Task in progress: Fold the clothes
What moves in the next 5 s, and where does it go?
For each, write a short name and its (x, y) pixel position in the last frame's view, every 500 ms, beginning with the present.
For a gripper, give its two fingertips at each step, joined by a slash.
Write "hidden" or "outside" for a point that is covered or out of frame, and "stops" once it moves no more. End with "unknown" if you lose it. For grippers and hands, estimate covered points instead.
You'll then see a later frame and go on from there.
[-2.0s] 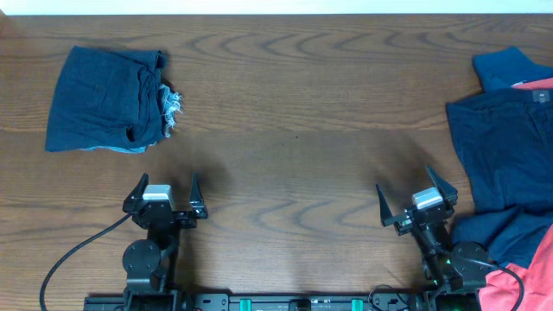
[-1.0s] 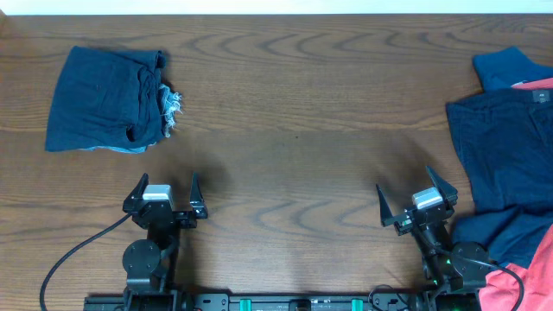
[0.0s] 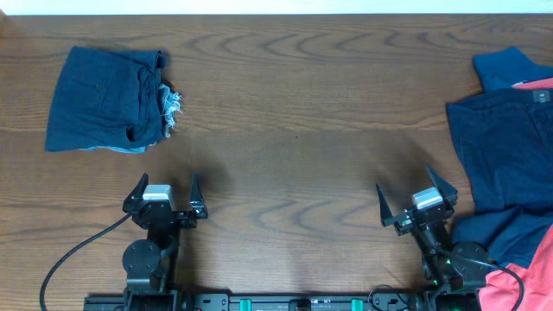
navy blue shorts: (512, 169) (512, 169) (512, 169) (512, 169) (512, 169) (512, 169) (512, 169) (512, 169) (511, 170) (507, 173) (473, 158)
robot's left gripper: (149, 175)/(195, 175) (149, 175)/(195, 175) (149, 175)/(195, 175) (152, 172)/(198, 173) (147, 162)/(194, 162) (155, 136)/(201, 133) (166, 143)/(209, 139) (182, 144)/(223, 143) stops
robot's right gripper: (378, 185)/(424, 167) (378, 185)/(424, 167) (378, 185)/(424, 167) (377, 183)/(423, 165) (376, 173)/(418, 158) (362, 155)/(397, 150) (402, 113)/(444, 124) (451, 99)/(479, 113) (449, 113)/(464, 120) (500, 89)/(500, 89) outside

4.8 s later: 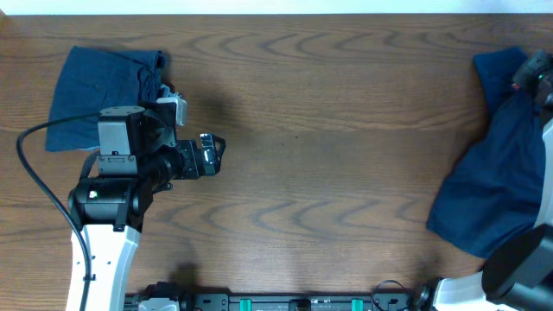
navy blue shorts: (503, 177) (428, 130) (356, 116) (328, 122) (328, 122) (315, 128) (301, 135) (296, 137) (298, 133) stops
robot's left gripper: (183, 144)/(224, 143) (169, 134)/(211, 130) (85, 123)/(139, 106) (157, 126)/(201, 120) (197, 137)/(221, 135) (201, 153)/(202, 153) (180, 172)/(181, 172) (179, 172)/(180, 172) (180, 171)/(181, 171) (183, 170)/(190, 169) (168, 153)/(187, 149)
robot's right gripper: (546, 69)/(546, 69) (501, 3)/(501, 3) (245, 108)/(276, 91) (360, 86)/(395, 85) (405, 124)/(440, 133) (399, 165)/(431, 177) (396, 165)/(416, 172) (390, 166)/(395, 168) (408, 130)/(408, 130) (402, 143)/(426, 153) (370, 192)/(389, 199)

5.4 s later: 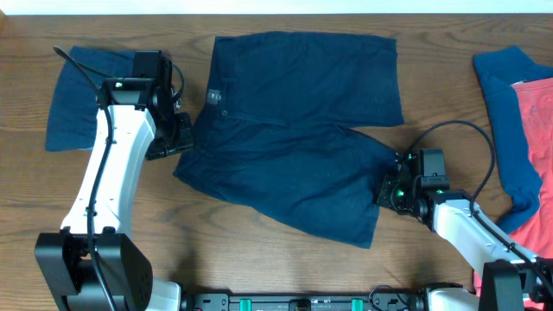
navy blue shorts: (296, 131) (315, 120) (315, 120) (315, 120) (315, 121) (312, 123) (316, 131) (334, 146) (352, 153) (363, 149) (365, 146)
robot's left gripper: (166, 151)/(186, 147) (164, 156)/(188, 150) (185, 188)/(209, 181) (213, 198)/(228, 192) (222, 192)/(223, 192) (222, 201)/(222, 201) (219, 204)/(220, 203) (210, 213)/(210, 213) (201, 213)/(203, 212) (257, 165)/(258, 164) (266, 160)/(267, 160)
robot's right gripper: (377, 191)/(378, 191) (418, 138)/(441, 150) (401, 191)/(428, 206) (398, 195)/(426, 212) (393, 212)/(421, 232) (389, 197)/(405, 209) (398, 205)/(398, 205) (442, 158)/(442, 158) (463, 135)/(463, 135) stops

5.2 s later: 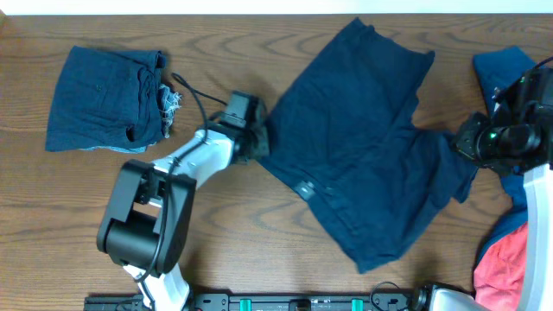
navy blue shorts: (366, 145) (325, 141) (315, 140) (304, 138) (287, 138) (283, 138) stops
robot's left gripper: (260, 146)/(261, 146) (221, 86)/(221, 86) (251, 136)/(252, 136) (244, 155)/(245, 155) (200, 134)/(203, 133) (199, 165)/(208, 163) (194, 229)/(204, 225) (195, 230)/(205, 223) (191, 221)/(201, 214) (189, 221)/(201, 214) (187, 225)/(202, 214)
robot's right gripper: (457, 144)/(457, 144) (436, 160)/(458, 173) (442, 156)/(481, 178) (456, 159)/(494, 183) (409, 171)/(437, 184) (384, 195)/(411, 205) (411, 169)/(442, 184) (404, 189)/(436, 206) (392, 218)/(417, 235) (396, 217)/(396, 217) (388, 205)/(388, 205)

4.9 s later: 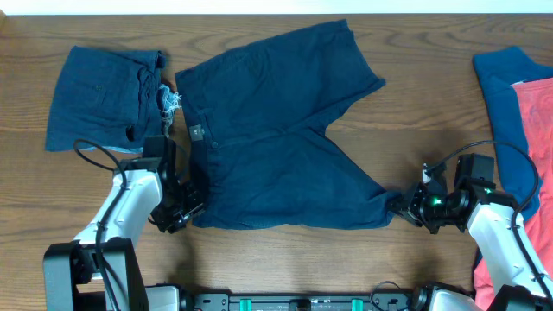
navy blue shorts: (282, 136) (276, 144) (277, 143) (292, 141) (299, 144) (293, 140) (287, 140) (285, 142) (291, 146) (297, 150) (301, 154)
robot's left gripper: (186, 223)/(201, 214) (199, 220)/(200, 219) (187, 222)/(188, 221) (178, 229)/(179, 228) (180, 217)/(181, 217) (172, 175)/(172, 175) (160, 184)/(175, 175) (165, 198)/(184, 189) (173, 206)/(192, 196) (194, 198)/(215, 189) (205, 194)/(206, 193)
robot's right gripper: (389, 205)/(389, 205) (388, 202)/(388, 202) (427, 162)/(427, 162) (448, 126)/(448, 126) (427, 87)/(427, 87) (370, 41)/(370, 41) (356, 86)/(388, 95) (379, 119)/(385, 120) (395, 126)/(424, 134) (387, 126)/(404, 130) (399, 175)/(406, 179)

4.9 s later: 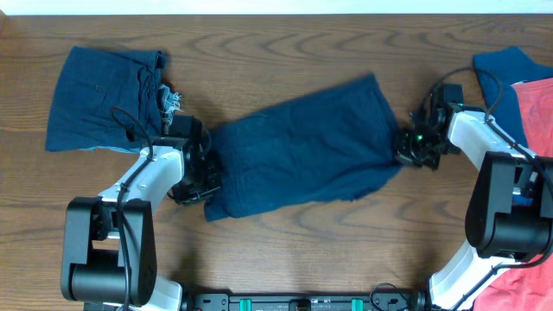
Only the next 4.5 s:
navy blue shorts: (302, 153) (298, 161) (298, 161) (299, 163) (297, 162) (296, 162) (300, 161) (304, 161) (310, 166) (273, 172)
robot's left gripper: (209, 195)/(210, 194) (182, 181)/(194, 177) (208, 175)/(209, 175) (210, 210)/(211, 210) (204, 203)/(212, 201) (170, 180)/(207, 168) (178, 184)/(213, 171) (206, 175)/(230, 164) (237, 181)/(238, 181) (197, 168)/(198, 168)
robot's right gripper: (396, 164)/(397, 165) (395, 158)/(417, 166) (348, 162)/(348, 162) (378, 207)/(378, 207) (381, 173)/(385, 175) (339, 171)/(345, 171) (354, 179)/(358, 180) (356, 177)/(360, 178) (357, 178)/(361, 179) (378, 157)/(381, 157)

